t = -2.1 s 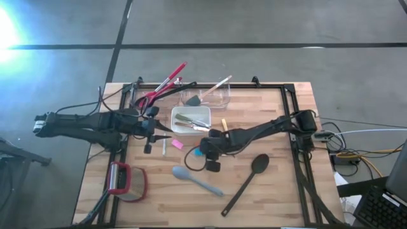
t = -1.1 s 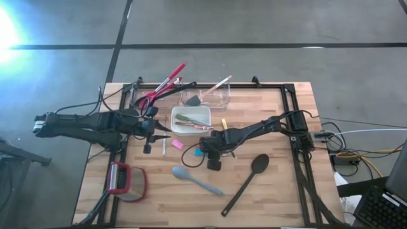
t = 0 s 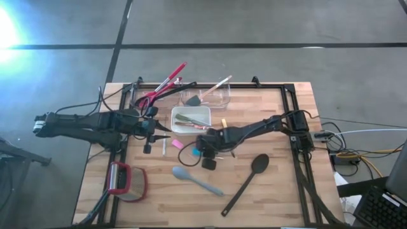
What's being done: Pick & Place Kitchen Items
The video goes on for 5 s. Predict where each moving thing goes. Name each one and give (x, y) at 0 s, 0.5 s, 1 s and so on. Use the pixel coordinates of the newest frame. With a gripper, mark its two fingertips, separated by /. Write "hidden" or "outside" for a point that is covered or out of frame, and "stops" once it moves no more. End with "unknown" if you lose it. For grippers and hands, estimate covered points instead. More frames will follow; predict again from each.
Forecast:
robot's right gripper: (203, 154)/(204, 151) (197, 155)/(198, 148) (196, 155)/(197, 147) (200, 157)/(201, 148) (200, 158)/(200, 150) (203, 165)/(203, 159) (199, 162)/(199, 156) (199, 155)/(199, 150) (202, 156)/(202, 151) (202, 153)/(202, 153) (205, 126)/(205, 125)

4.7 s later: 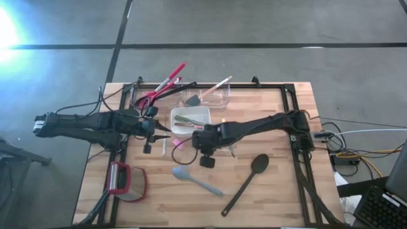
robot's left gripper: (171, 131)/(171, 136) (171, 131)/(171, 136) (171, 127)/(171, 132) (172, 126)/(172, 131) (171, 126)/(171, 131) (171, 126)/(171, 131) (172, 125)/(171, 130) (171, 124)/(171, 129) (171, 124)/(171, 129) (169, 122)/(170, 127) (163, 120)/(165, 123)
robot's right gripper: (201, 150)/(201, 150) (210, 109)/(210, 108) (208, 88)/(208, 88) (200, 90)/(200, 89) (199, 102)/(199, 102) (202, 101)/(201, 97) (212, 94)/(213, 89) (225, 104)/(227, 100) (234, 146)/(235, 142) (227, 152)/(228, 149) (224, 147)/(225, 143)

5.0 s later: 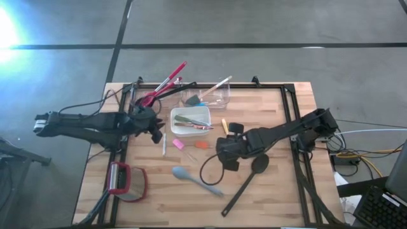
silver table knife: (165, 136) (165, 136) (165, 136) (165, 136) (165, 136) (165, 136) (165, 136) (162, 136) (158, 135) (158, 128) (183, 123)
robot's left gripper: (163, 120)/(165, 123) (166, 140)/(165, 145) (165, 142)/(167, 145) (159, 147)/(165, 151) (160, 146)/(168, 149) (160, 147)/(168, 149) (160, 146)/(163, 147) (160, 142)/(161, 142) (158, 137)/(159, 137) (154, 128)/(154, 129) (185, 122)/(185, 124)
robot's right gripper: (224, 147)/(225, 143) (224, 141)/(225, 137) (224, 141)/(225, 137) (227, 138)/(227, 134) (229, 137)/(229, 133) (232, 138)/(232, 135) (235, 139)/(235, 136) (235, 139)/(235, 136) (235, 139)/(235, 136) (234, 137)/(234, 134) (237, 126)/(238, 123)

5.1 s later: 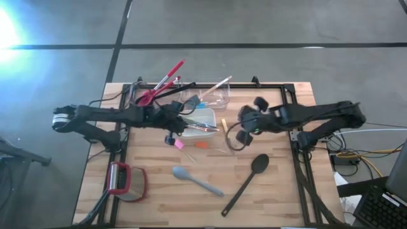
silver table knife: (189, 122) (193, 124) (192, 128) (192, 130) (193, 130) (193, 130) (194, 128) (193, 124) stops
robot's left gripper: (188, 124)/(188, 125) (190, 121)/(190, 122) (185, 119)/(185, 120) (186, 113)/(184, 119) (187, 113)/(186, 120) (190, 145)/(187, 150) (193, 136)/(192, 141) (194, 134)/(193, 140) (202, 140)/(200, 146) (205, 142)/(203, 148) (204, 143)/(203, 148)
robot's right gripper: (238, 120)/(239, 118) (241, 111)/(242, 110) stops

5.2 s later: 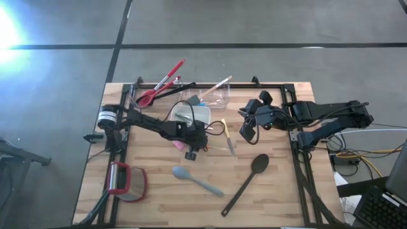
orange silicone brush: (212, 147) (212, 150) (204, 152) hidden hidden hidden (203, 123) (202, 113) (200, 96) (202, 98) (203, 102)
robot's left gripper: (203, 143)/(202, 148) (202, 147)/(202, 147) (202, 147)/(199, 153) (200, 147)/(198, 153) (200, 148)/(200, 149) (207, 141)/(206, 142) (210, 126)/(210, 127) (200, 103)/(200, 104) (198, 90)/(199, 92) (197, 100)/(197, 101) (195, 97)/(196, 102)

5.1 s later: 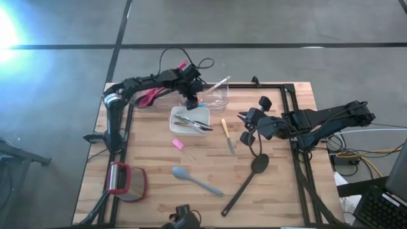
grey-blue silicone spoon: (196, 181) (196, 181) (196, 181) (196, 181) (196, 181) (196, 181) (196, 180) (195, 174) (185, 149) (173, 119) (164, 94)
robot's left gripper: (195, 95)/(197, 101) (193, 88)/(194, 96) (186, 130)/(183, 139) (193, 167)/(188, 177) (207, 180)/(200, 189) (213, 183)/(207, 191) (213, 185)/(209, 189) (212, 186)/(210, 189) (210, 163)/(209, 167) (189, 101)/(190, 104) (177, 79)/(178, 82)
robot's right gripper: (238, 116)/(239, 114) (238, 116)/(239, 114) (235, 126)/(235, 124) (235, 126)/(235, 125) (235, 126)/(235, 125) (235, 126)/(235, 125) (235, 126)/(235, 125) (235, 126)/(235, 125) (235, 127)/(235, 126) (235, 127)/(235, 126) (235, 120)/(236, 119)

